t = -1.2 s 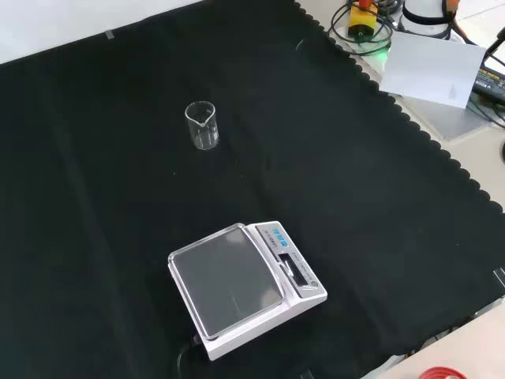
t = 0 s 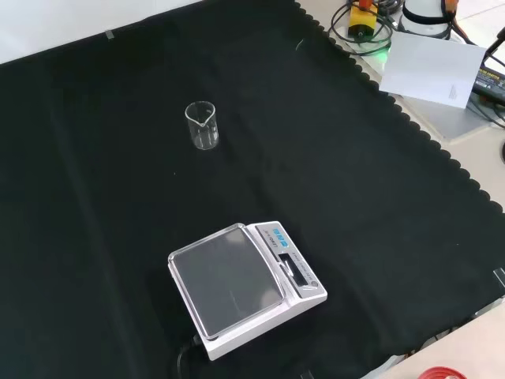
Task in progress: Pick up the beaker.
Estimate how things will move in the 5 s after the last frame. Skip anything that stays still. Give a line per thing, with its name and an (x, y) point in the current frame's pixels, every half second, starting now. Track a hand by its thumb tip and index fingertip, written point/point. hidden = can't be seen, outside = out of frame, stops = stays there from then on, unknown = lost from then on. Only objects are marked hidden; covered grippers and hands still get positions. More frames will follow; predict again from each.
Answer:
white robot hand: outside outside outside (261, 52)/(190, 38) (244, 81)/(175, 72) (233, 98)/(166, 91) (225, 107)/(161, 100) (223, 116)/(166, 113) (222, 124)/(173, 126) (221, 130)/(181, 132) (222, 131)/(189, 129)

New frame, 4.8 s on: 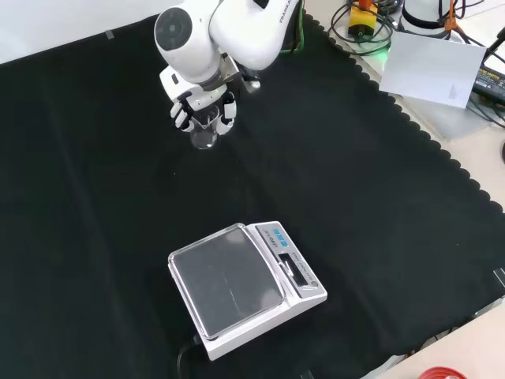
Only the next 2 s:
clear glass beaker: (204, 126) (207, 124) (207, 114) (207, 103) (208, 97)
white robot hand: (221, 132)/(188, 130) (223, 130)/(191, 128) (225, 120)/(190, 117) (226, 111)/(190, 105) (226, 106)/(189, 99)

